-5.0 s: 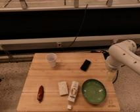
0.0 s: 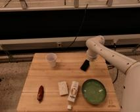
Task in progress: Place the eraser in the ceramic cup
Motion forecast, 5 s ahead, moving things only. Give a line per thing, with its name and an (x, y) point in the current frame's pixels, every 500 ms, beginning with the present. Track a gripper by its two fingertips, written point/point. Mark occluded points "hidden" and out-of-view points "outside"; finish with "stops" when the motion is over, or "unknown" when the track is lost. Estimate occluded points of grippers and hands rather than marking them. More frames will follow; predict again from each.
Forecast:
robot's right gripper: (92, 70)/(86, 59) (91, 70)/(84, 60) (90, 71)/(83, 61) (90, 71)/(82, 62) (89, 72)/(81, 63) (89, 72)/(81, 63) (88, 72)/(81, 64) (88, 72)/(80, 64) (85, 70)/(82, 67) (84, 69)/(84, 68) (84, 68)/(84, 67)

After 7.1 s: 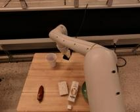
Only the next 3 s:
black rectangular eraser: (68, 54) (63, 53) (60, 53) (56, 53) (53, 53) (52, 54) (51, 56)
robot's right gripper: (66, 57)/(66, 57) (62, 56)/(61, 56) (60, 56)/(59, 56) (56, 56)/(56, 56) (57, 57)/(50, 55) (59, 57)/(46, 53) (59, 57)/(46, 53)

